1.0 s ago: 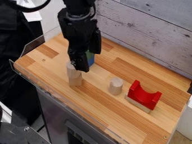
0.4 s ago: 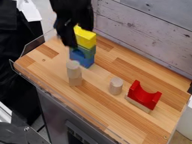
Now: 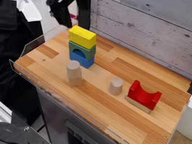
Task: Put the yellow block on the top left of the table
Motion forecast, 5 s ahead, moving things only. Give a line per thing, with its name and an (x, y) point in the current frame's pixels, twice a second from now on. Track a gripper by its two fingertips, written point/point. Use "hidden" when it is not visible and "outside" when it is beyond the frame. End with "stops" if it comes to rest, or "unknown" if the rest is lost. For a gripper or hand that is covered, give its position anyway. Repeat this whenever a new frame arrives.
yellow block: (83, 37) (83, 37) (83, 37) (83, 37) (83, 37) (93, 41) (110, 51) (112, 55) (115, 55) (117, 58) (117, 58)
black robot gripper: (68, 26)/(85, 13) (72, 31)/(88, 18) (73, 36)/(88, 24) (75, 38)/(87, 29) (79, 37)/(88, 30) (88, 41)/(98, 34) (104, 50)/(115, 43) (108, 55)/(117, 48) (111, 56)/(120, 49) (113, 58)/(122, 50) (110, 49)/(122, 37)

